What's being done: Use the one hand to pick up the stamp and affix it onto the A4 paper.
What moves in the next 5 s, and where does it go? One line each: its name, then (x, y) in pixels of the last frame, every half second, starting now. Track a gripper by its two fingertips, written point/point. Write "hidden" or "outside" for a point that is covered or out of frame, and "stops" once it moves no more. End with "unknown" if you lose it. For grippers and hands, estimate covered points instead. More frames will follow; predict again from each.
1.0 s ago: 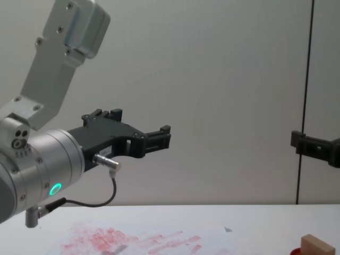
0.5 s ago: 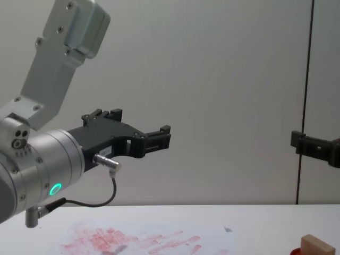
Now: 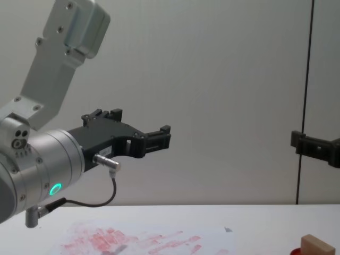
wooden stamp: (317, 248) (317, 248) (317, 248) (317, 248) (317, 248) (317, 248) (317, 248) (315, 244) (268, 218) (220, 192) (200, 237)
right gripper: (295, 139)/(339, 125) (317, 167)/(339, 152) (339, 194)/(339, 180) (318, 221)/(339, 206) (305, 244)/(339, 227) (297, 251)/(335, 236) (303, 250)/(322, 241) (303, 244)/(318, 237) (258, 215)/(273, 210) (213, 186)/(228, 182) (193, 234)/(208, 230)

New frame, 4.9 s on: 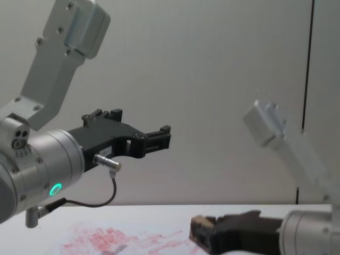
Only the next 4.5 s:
wooden stamp: (202, 233) (192, 252) (192, 254) (199, 228) (251, 184) (291, 186) (317, 206) (324, 231) (320, 238) (316, 246)
right gripper: (195, 229)/(210, 224) (185, 254)/(199, 253) (187, 254)/(202, 254) (193, 225)/(208, 222) (244, 177)/(259, 175) (283, 179)/(299, 176) (308, 199)/(324, 196) (314, 224)/(332, 220) (304, 233)/(329, 225) (293, 241)/(326, 231)

